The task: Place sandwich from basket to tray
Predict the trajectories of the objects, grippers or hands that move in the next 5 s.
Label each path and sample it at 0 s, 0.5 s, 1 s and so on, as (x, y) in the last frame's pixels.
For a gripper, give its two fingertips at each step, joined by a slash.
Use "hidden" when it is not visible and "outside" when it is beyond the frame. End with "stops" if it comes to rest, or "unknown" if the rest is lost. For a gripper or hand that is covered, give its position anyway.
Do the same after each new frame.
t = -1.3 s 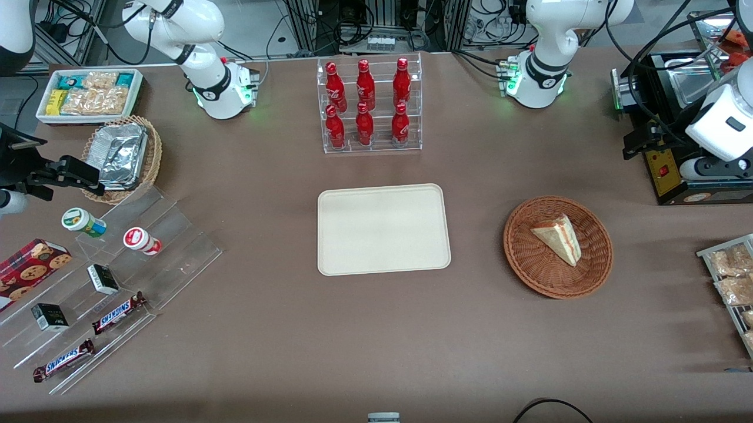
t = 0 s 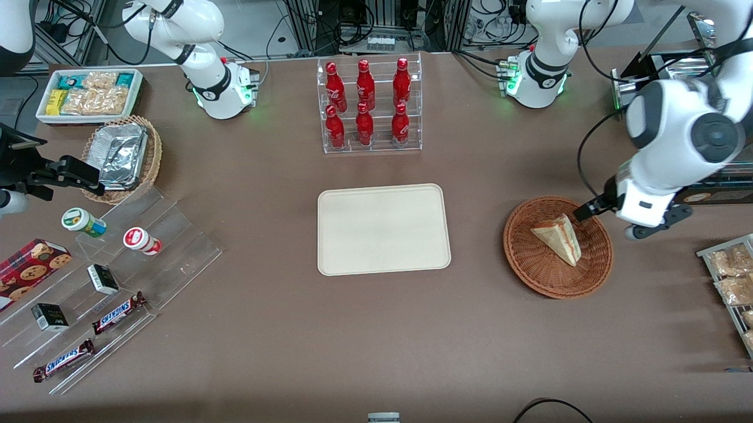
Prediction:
wrapped triangular sandwich: (560, 239) (560, 239) (560, 239) (560, 239) (567, 237) (553, 206) (485, 201) (413, 210) (389, 219) (385, 223) (384, 227)
gripper: (579, 218)/(611, 202) (550, 227)/(573, 207) (547, 230)/(569, 211) (550, 236)/(567, 219) (561, 231)/(568, 225) (554, 196)/(560, 192) (482, 180)/(488, 179) (410, 192)/(415, 192) (388, 204)/(394, 204) (385, 213)/(390, 212) (381, 214)/(387, 213)

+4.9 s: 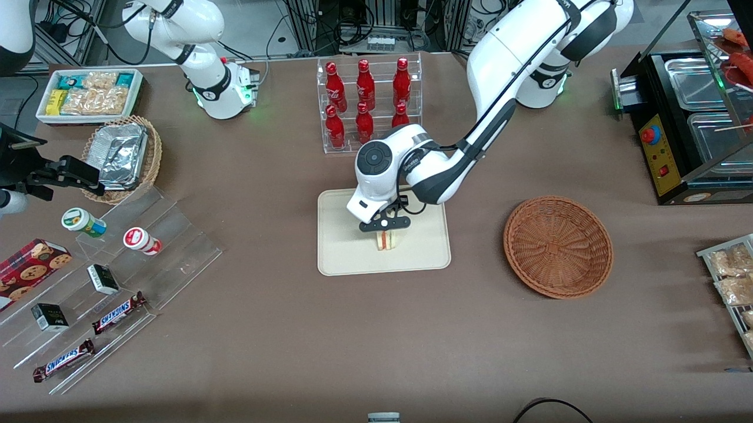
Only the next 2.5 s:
gripper: (382, 214)/(387, 213) (372, 217)/(397, 213) (416, 212)/(451, 197) (497, 193)/(538, 176) (573, 173)/(621, 164) (631, 150)/(682, 148)

